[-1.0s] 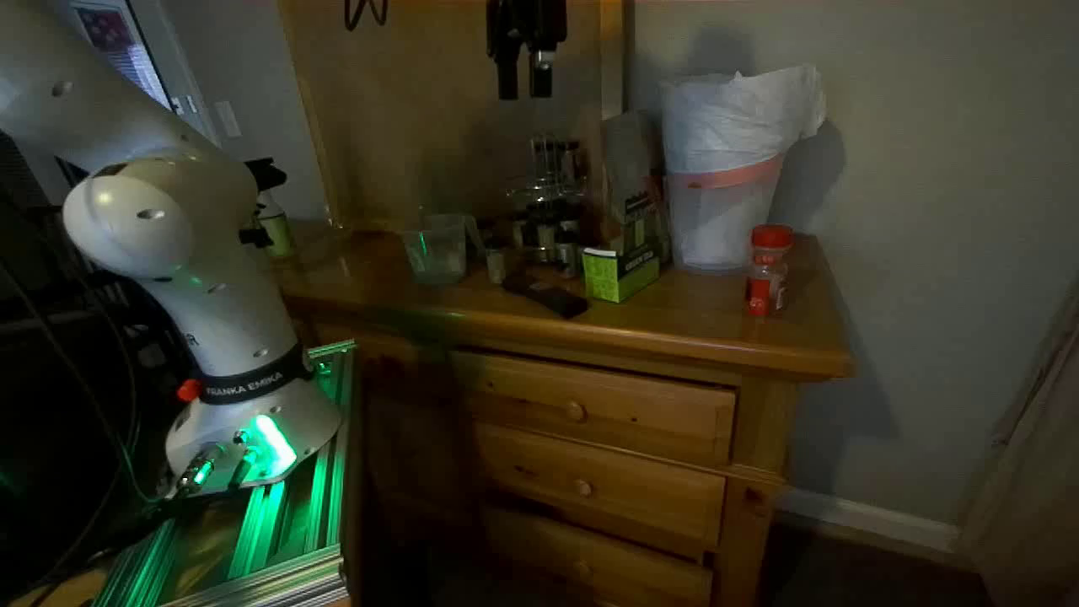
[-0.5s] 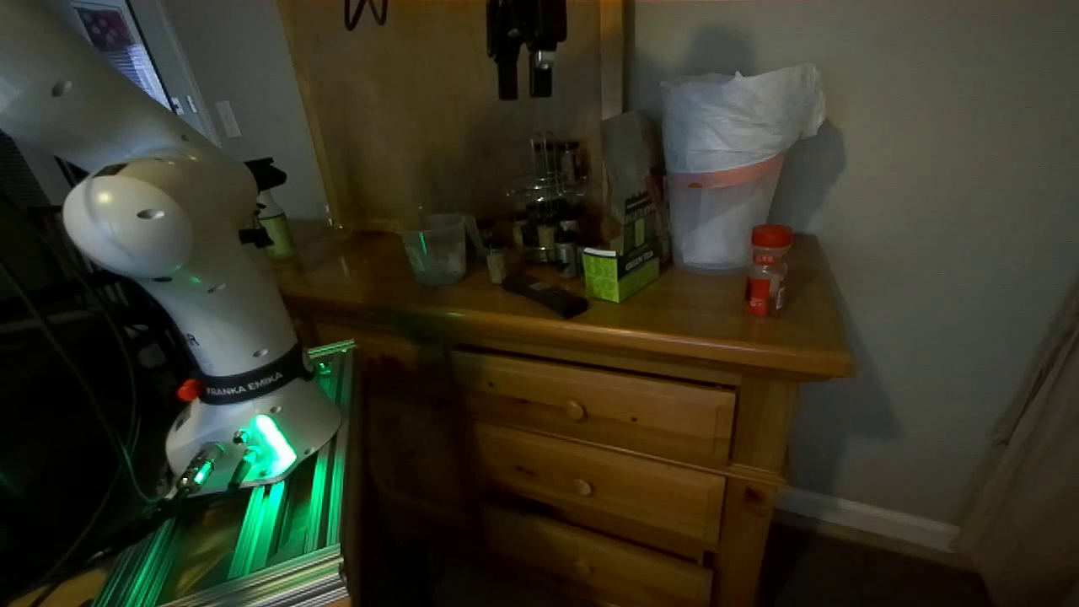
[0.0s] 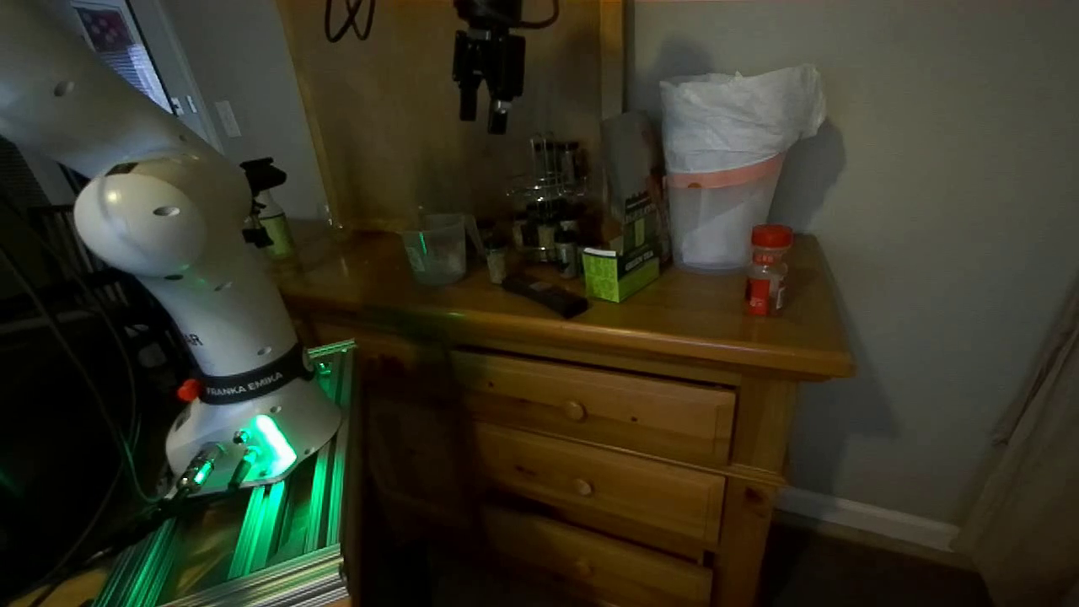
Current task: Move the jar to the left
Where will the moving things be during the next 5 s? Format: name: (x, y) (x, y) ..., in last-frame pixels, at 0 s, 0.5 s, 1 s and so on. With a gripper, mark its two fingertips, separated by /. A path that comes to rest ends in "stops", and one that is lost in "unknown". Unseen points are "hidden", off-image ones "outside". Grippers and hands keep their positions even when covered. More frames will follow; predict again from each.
gripper: (496, 133)/(469, 122) (440, 139)/(416, 125) (464, 150)/(442, 140) (446, 186)/(423, 180) (451, 190)/(427, 183) (469, 212)/(444, 204) (474, 214)/(450, 208) (477, 221)/(457, 215) (471, 225)/(453, 218) (466, 224)/(457, 220) (466, 214)/(458, 210)

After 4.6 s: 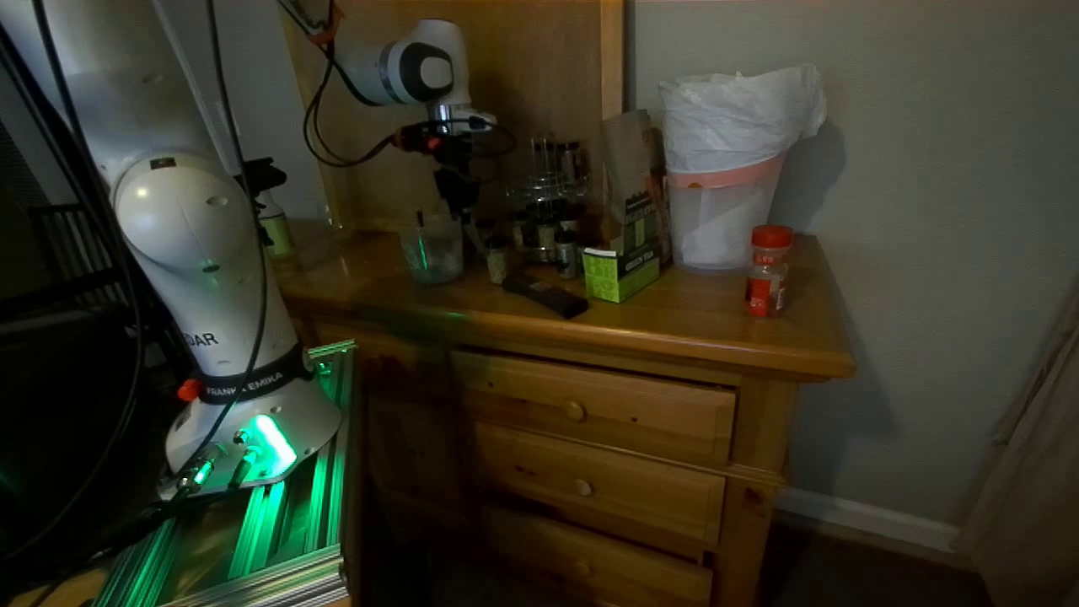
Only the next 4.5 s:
clear plastic measuring jug: (435, 248) (430, 232) (419, 221) (369, 230) (365, 230) (377, 228) (380, 232) stops
gripper: (466, 223)/(457, 220) (466, 207)/(459, 202) (452, 195)/(449, 189) (403, 209)/(401, 205) (400, 209)/(399, 204) (403, 214)/(405, 208) (407, 219)/(409, 214) (414, 219)/(416, 214) (412, 218)/(415, 207) (405, 191)/(410, 180)

